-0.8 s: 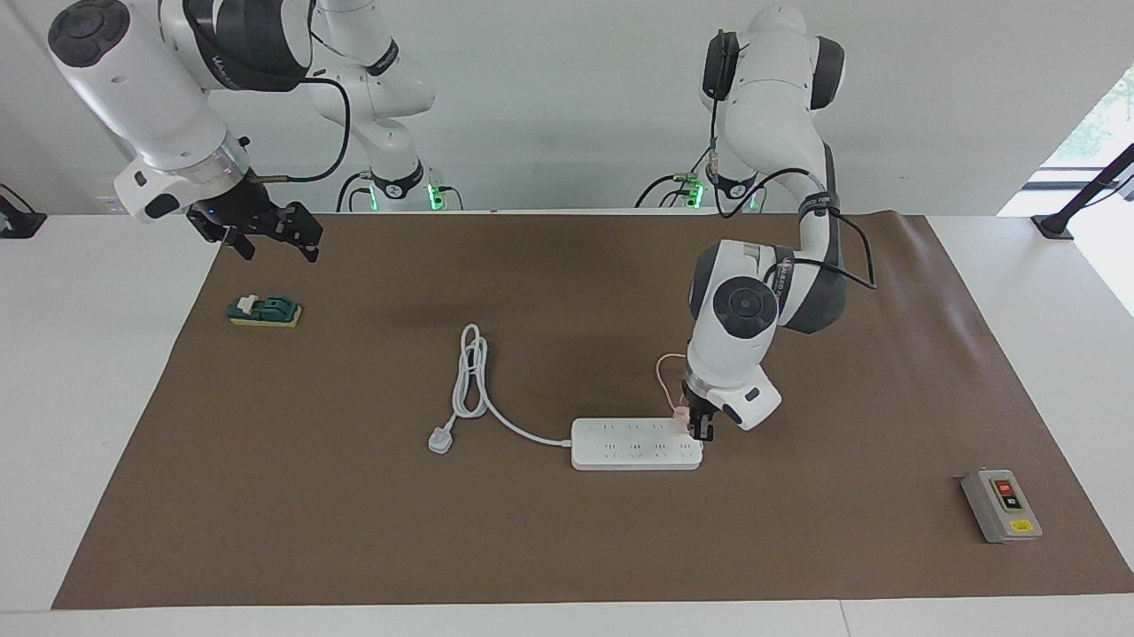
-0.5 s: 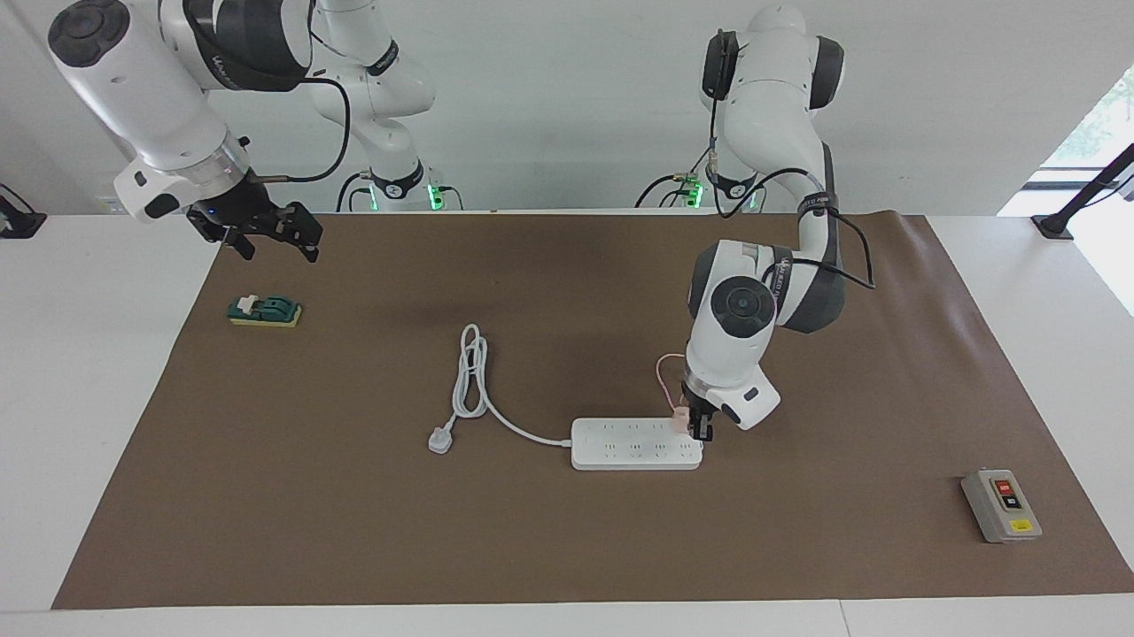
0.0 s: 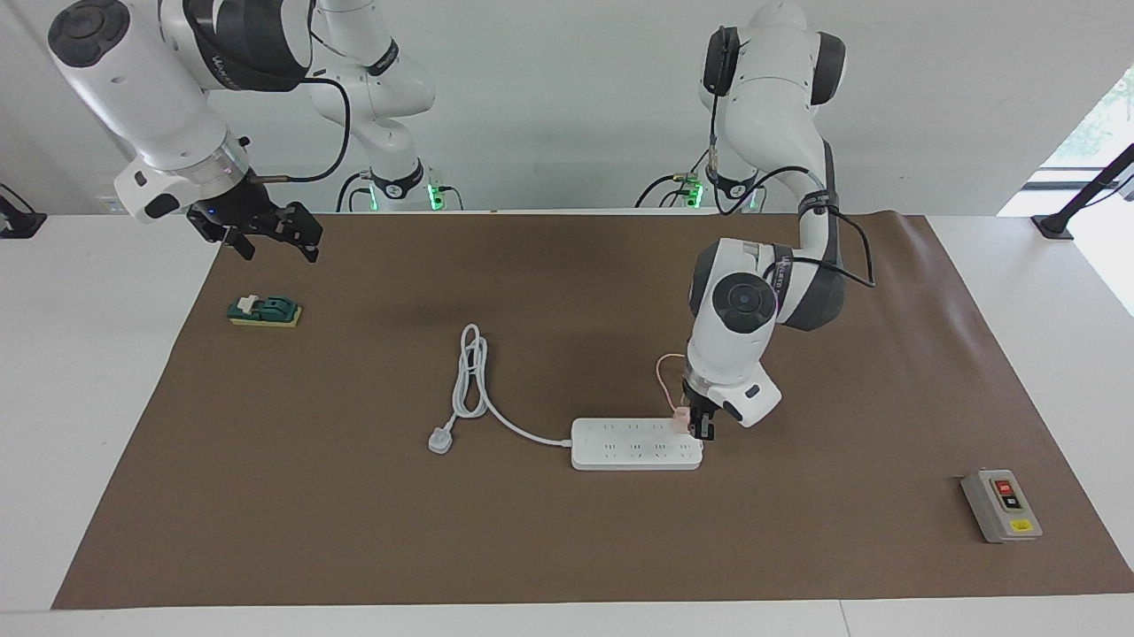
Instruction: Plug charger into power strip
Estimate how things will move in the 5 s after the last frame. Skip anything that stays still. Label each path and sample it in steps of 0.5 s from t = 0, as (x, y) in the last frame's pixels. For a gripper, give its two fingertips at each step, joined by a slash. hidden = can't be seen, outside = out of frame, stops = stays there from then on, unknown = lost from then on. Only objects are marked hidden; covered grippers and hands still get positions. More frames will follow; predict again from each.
robot's left gripper: (696, 428)/(695, 411) (696, 427)/(696, 411) (696, 428)/(697, 411) (696, 429)/(697, 412) (695, 429)/(696, 412) (695, 429)/(695, 412) (695, 438)/(695, 402) (696, 443)/(695, 394) (769, 426)/(768, 375) (786, 406)/(794, 358) (857, 365)/(891, 331)

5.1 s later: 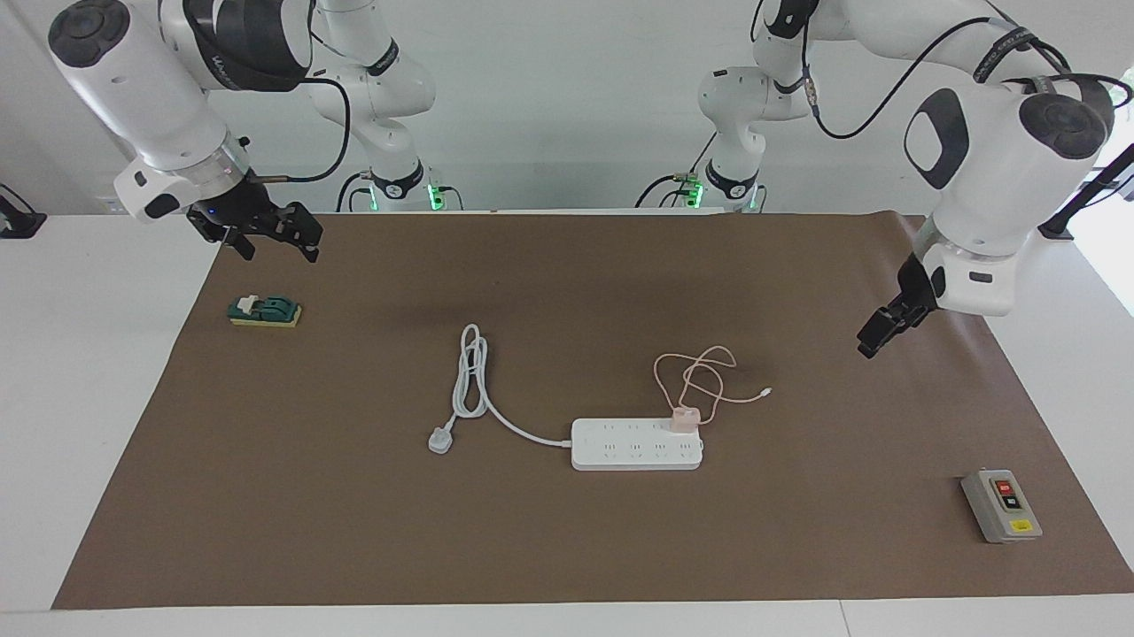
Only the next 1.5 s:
robot's left gripper: (870, 350)/(911, 321) (885, 304)/(941, 292) (862, 246)/(918, 237) (848, 246)/(903, 240)

